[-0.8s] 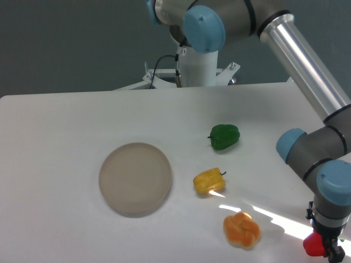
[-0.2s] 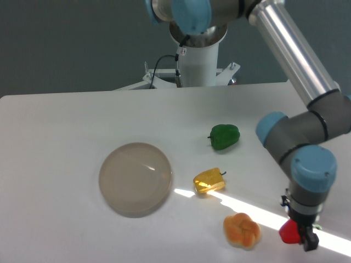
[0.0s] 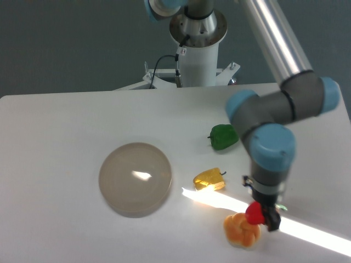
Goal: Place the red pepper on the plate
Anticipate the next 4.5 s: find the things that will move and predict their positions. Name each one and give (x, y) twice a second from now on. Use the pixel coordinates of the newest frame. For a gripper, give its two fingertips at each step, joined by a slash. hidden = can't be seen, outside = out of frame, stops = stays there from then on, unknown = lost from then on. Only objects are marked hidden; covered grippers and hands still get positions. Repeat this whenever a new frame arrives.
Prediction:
red pepper: (259, 213) (172, 173) (139, 168) (133, 174) (132, 177) (132, 177) (132, 176) stops
gripper: (276, 227)/(269, 206) (182, 181)/(174, 164) (145, 173)/(134, 158) (141, 179)/(128, 166) (139, 183)/(127, 169) (140, 181)/(128, 168) (143, 183)/(126, 165) (145, 182)/(127, 162) (174, 181)/(157, 159) (226, 195)/(211, 169)

